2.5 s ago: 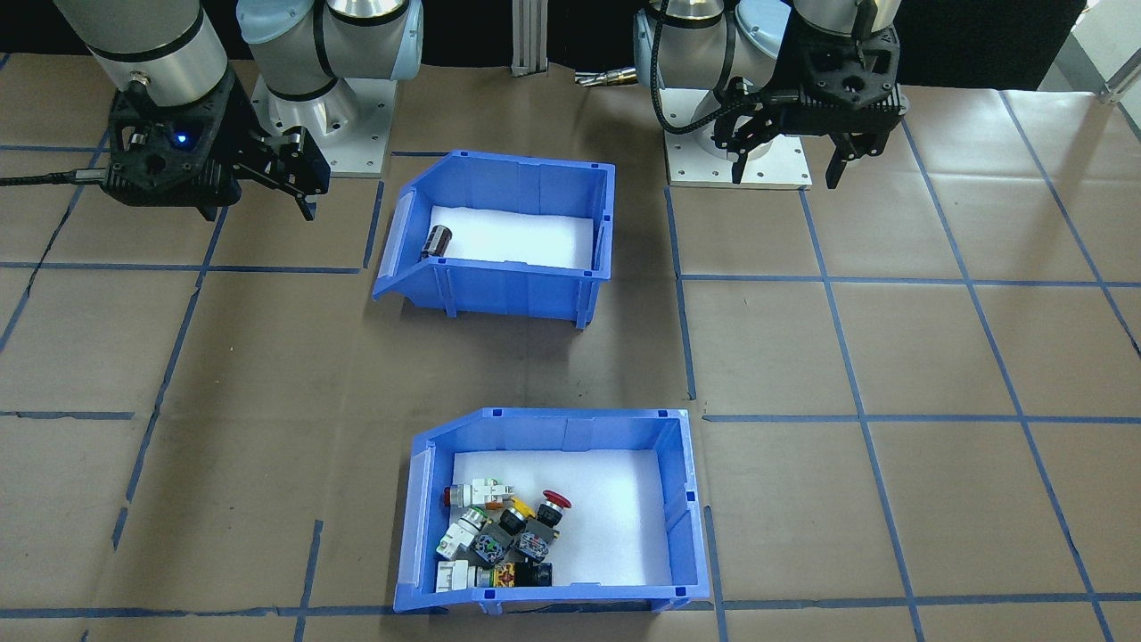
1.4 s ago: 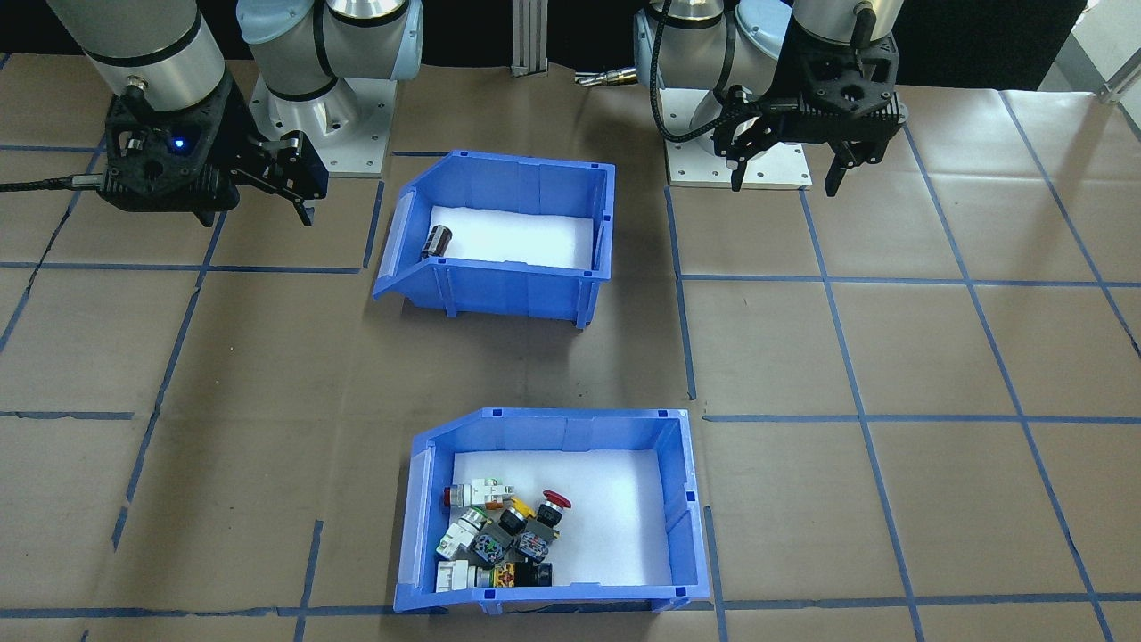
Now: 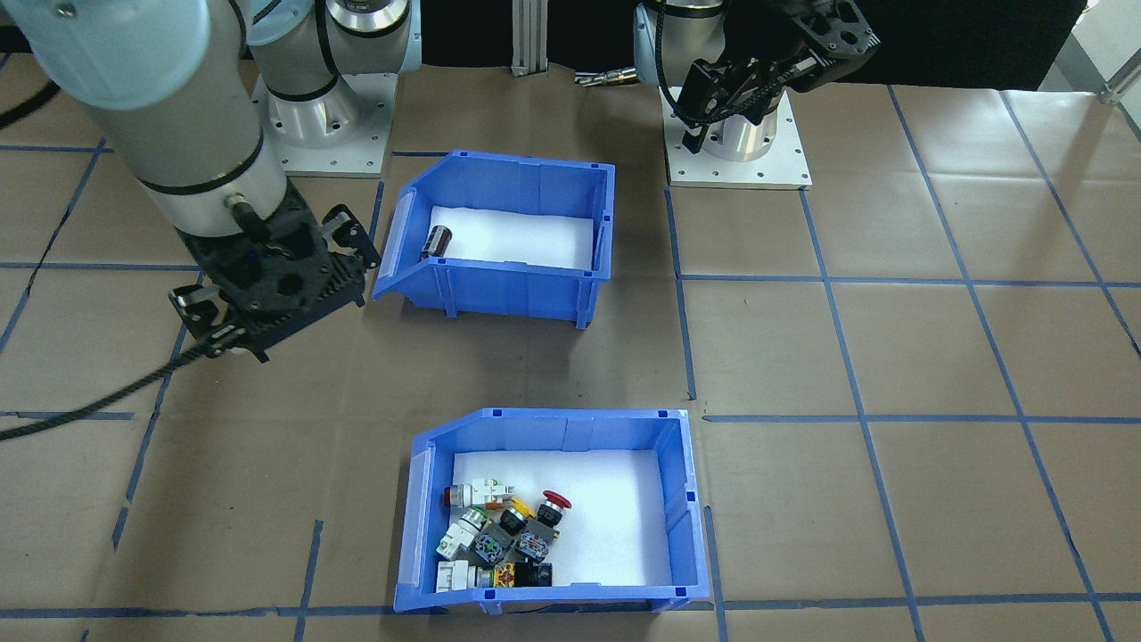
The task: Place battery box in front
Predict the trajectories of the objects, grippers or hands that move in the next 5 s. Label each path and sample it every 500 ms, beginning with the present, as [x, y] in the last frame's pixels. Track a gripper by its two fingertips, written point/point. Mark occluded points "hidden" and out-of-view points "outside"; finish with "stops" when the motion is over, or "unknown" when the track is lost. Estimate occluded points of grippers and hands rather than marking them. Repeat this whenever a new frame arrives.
blue bin with black batteries: [499, 239] [499, 239] [499, 239] [499, 239] [499, 239] [501, 240] [506, 245] [526, 254] [579, 274] [646, 298] [686, 333]
blue bin with push buttons: [553, 510] [553, 510] [553, 510] [553, 510] [553, 510] [550, 513] [538, 526] [476, 538] [324, 535] [225, 490] [159, 439]
left gripper: [262, 360]/[360, 301] [433, 395]/[475, 360] [552, 426]/[557, 406] [566, 448]/[569, 427] [580, 469]/[581, 448] [586, 483]/[586, 463] [569, 476]/[569, 460] [503, 475]/[505, 463] [343, 475]/[348, 463] [215, 418]/[223, 408] [135, 360]/[143, 351]
right gripper: [692, 152]/[756, 128] [623, 133]/[662, 116] [575, 128]/[594, 113] [565, 148]/[580, 132] [556, 167]/[565, 150] [548, 183]/[553, 166] [543, 185]/[547, 173] [553, 195]/[557, 186] [598, 218]/[602, 209] [663, 239]/[668, 230] [702, 271]/[708, 262]

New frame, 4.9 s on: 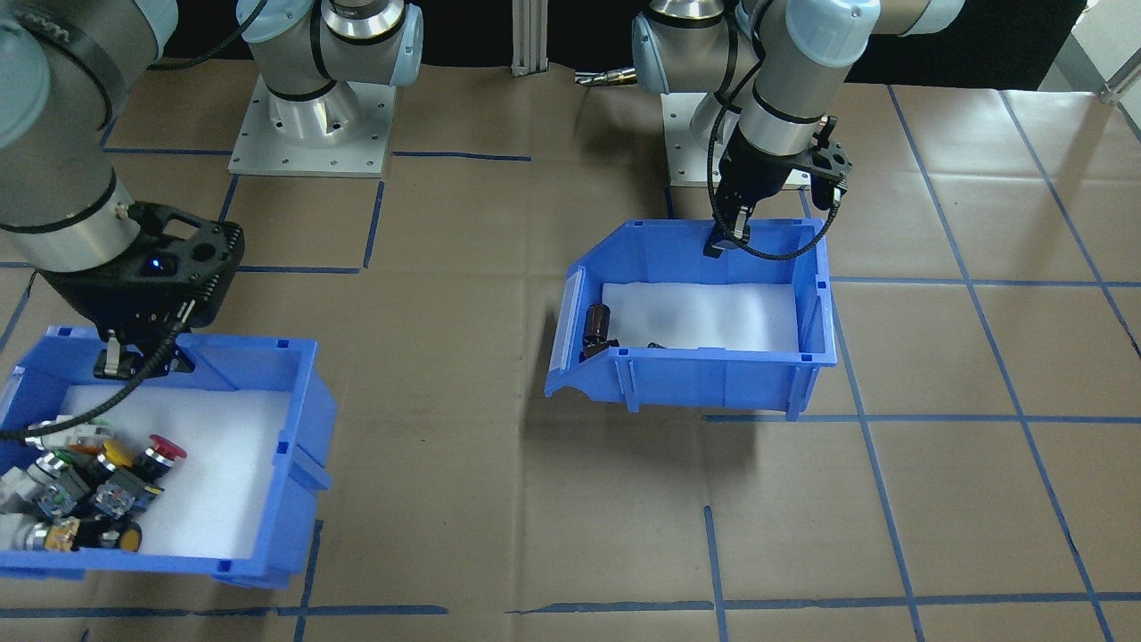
blue bin with black batteries: [695, 316] [659, 384] [623, 452] [568, 485] [513, 504] stops
blue bin with push buttons: [152, 457] [180, 389] [208, 322] [228, 291] [247, 272] [268, 267] [296, 264] [327, 261] [367, 261] [438, 269] [451, 271]
left gripper: [121, 376]/[130, 367] [175, 314]/[180, 305] [229, 251]/[229, 242] [254, 224]/[253, 216] [271, 208]/[270, 201] [293, 203]/[291, 196] [321, 201]/[320, 194] [352, 200]/[350, 193] [392, 202]/[390, 195] [459, 213]/[459, 203] [467, 217]/[467, 203]
right gripper: [711, 255]/[717, 246] [677, 318]/[682, 309] [643, 380]/[648, 371] [592, 413]/[597, 403] [542, 435]/[547, 424] [541, 429]/[546, 420] [570, 409]/[580, 403] [611, 383]/[628, 380] [653, 340]/[682, 338] [693, 241]/[750, 231] [690, 227]/[758, 225]

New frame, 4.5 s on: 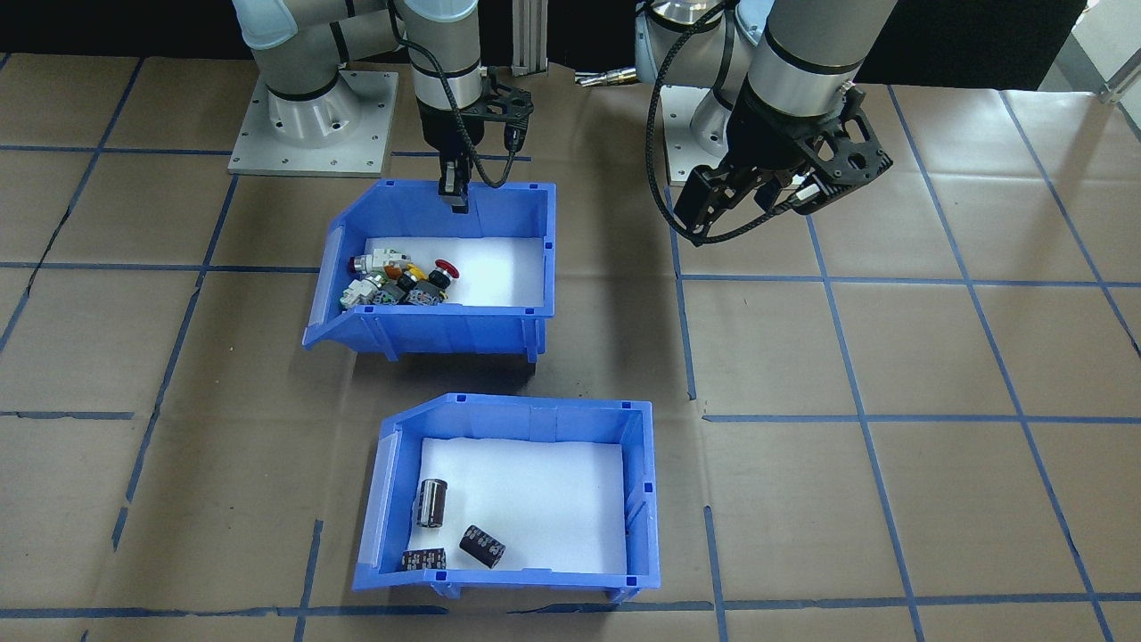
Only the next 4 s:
blue bin with push buttons: [437, 269] [450, 271] [462, 273] [475, 275] stops
left gripper: [458, 212]/[458, 203] [466, 216]/[466, 203] [474, 220]/[474, 203] [483, 224]/[483, 203] [389, 224]/[424, 206] [288, 223]/[360, 208] [204, 224]/[307, 213] [207, 234]/[308, 230] [211, 243]/[310, 247]
right gripper: [693, 243]/[749, 232] [691, 228]/[757, 225] [688, 213]/[765, 219] [685, 199]/[773, 213] [702, 197]/[792, 210] [721, 197]/[812, 207] [737, 196]/[830, 205] stops

